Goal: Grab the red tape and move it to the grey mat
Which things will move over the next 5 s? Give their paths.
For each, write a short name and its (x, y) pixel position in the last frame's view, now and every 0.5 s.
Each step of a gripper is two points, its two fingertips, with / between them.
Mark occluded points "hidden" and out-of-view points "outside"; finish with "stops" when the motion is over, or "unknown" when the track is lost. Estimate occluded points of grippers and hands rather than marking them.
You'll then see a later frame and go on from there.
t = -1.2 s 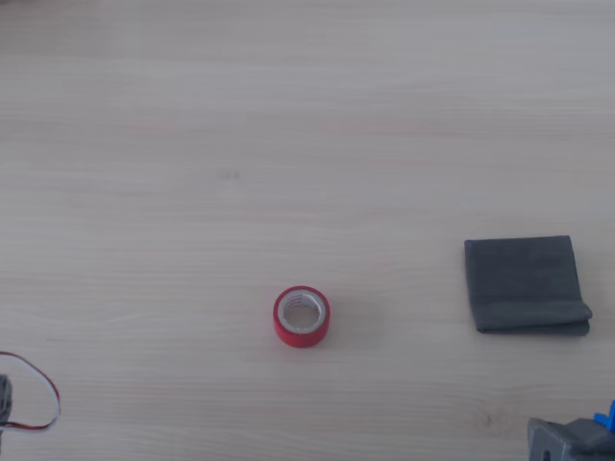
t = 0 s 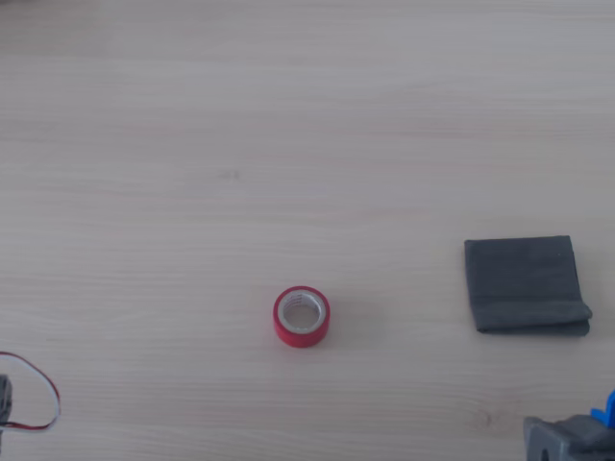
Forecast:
red tape roll: (302, 316) (302, 316) (302, 316) (302, 316) (302, 316) (302, 316) (304, 313) (305, 305) (323, 254) (404, 208) (535, 219)
grey robot gripper: (527, 419)/(534, 420) (480, 362)/(488, 362) (433, 305)/(442, 304) (374, 274)/(385, 271) (311, 279)/(326, 273) (290, 289)/(312, 274) (298, 296)/(319, 278) (300, 290)/(311, 280) (326, 244)/(337, 237) (414, 204)/(426, 200) (546, 218)/(555, 216)

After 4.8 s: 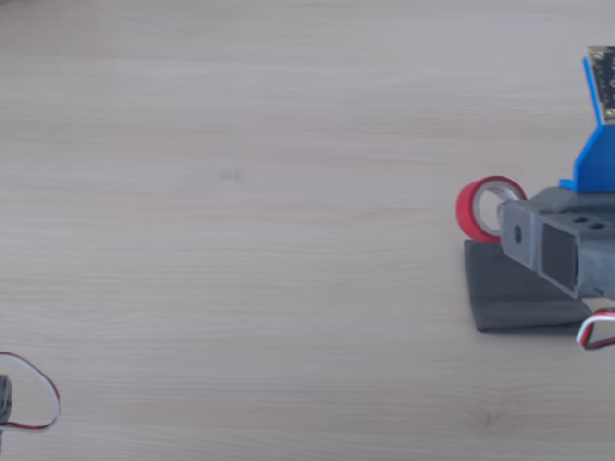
red tape roll: (492, 209) (600, 233) (596, 248) (545, 259) (538, 265) stops
grey robot gripper: (504, 206)/(515, 204) (610, 236)/(613, 233) (603, 248)/(605, 245) (555, 245)/(565, 242) (547, 244)/(560, 240) (545, 222)/(570, 222) (553, 206)/(583, 209) (555, 240)/(577, 243) (554, 286)/(565, 288) (563, 349)/(571, 351) (553, 408)/(561, 409)

